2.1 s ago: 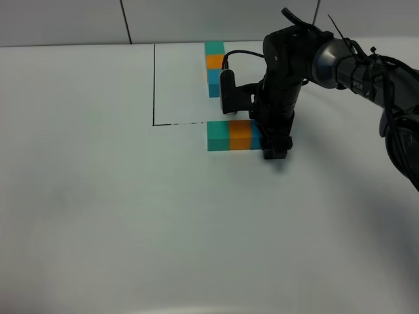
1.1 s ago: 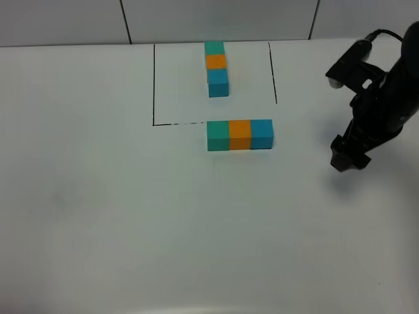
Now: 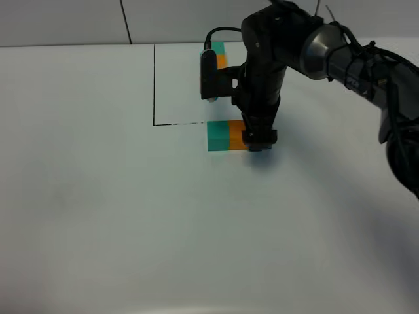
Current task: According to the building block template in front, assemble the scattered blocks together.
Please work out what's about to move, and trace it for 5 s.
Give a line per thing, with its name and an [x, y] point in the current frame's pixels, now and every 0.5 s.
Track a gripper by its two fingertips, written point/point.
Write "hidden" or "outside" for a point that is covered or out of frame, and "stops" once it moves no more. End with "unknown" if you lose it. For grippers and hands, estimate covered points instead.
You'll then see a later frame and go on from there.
green block: [218, 136] [218, 136] [219, 137] hidden hidden hidden hidden [227, 132] stops
orange block: [240, 135] [240, 135] [240, 136] [237, 138] [234, 140] [231, 142] [230, 149] stops
blue block: [262, 134] [262, 134] [263, 135] [253, 144] [243, 152] [233, 161] [232, 168] stops
black robot gripper: [256, 150]/[253, 130] [246, 158]/[244, 134] [250, 157]/[247, 133] [239, 154]/[247, 137] [229, 151]/[246, 141] [218, 149]/[246, 146] [218, 157]/[244, 154] [209, 159]/[251, 154] [200, 149]/[254, 139] [236, 129]/[295, 120] [280, 112]/[340, 105]

